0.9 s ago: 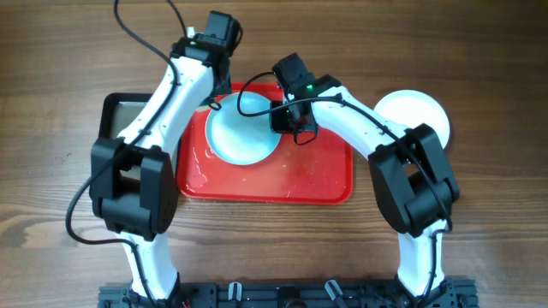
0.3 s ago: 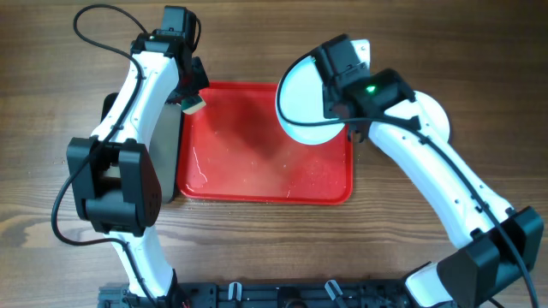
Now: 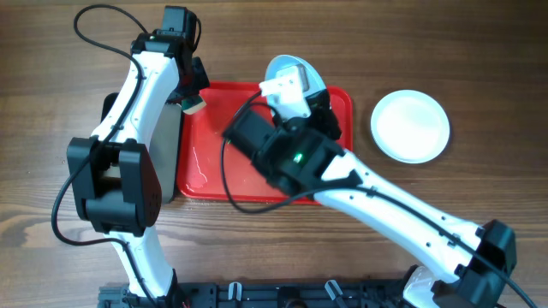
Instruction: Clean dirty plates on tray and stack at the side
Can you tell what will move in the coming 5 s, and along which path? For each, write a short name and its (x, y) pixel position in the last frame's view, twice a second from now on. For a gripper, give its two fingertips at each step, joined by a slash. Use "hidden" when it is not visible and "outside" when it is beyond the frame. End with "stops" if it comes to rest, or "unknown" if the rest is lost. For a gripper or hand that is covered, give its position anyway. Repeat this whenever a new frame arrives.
light blue plate: (296, 87) (336, 101) (376, 115) (408, 126) stops
green and yellow sponge: (193, 104) (174, 107) (155, 110) (141, 122) (142, 161) (142, 156) stops
robot's left gripper: (188, 90)/(188, 90) (188, 91)/(188, 91) (188, 91)/(188, 91) (120, 113)/(120, 113) (126, 150)/(158, 145) (110, 96)/(158, 94) (110, 96)/(158, 94) (110, 96)/(158, 94) (109, 95)/(158, 93) (118, 148)/(168, 145) (132, 164)/(178, 161)
robot's right gripper: (327, 92)/(327, 92) (332, 99)/(332, 99) (454, 134)/(455, 134) (419, 116)/(445, 135) (377, 104)/(407, 114) (403, 86)/(452, 85) (424, 110)/(482, 108) (379, 161)/(425, 153) stops

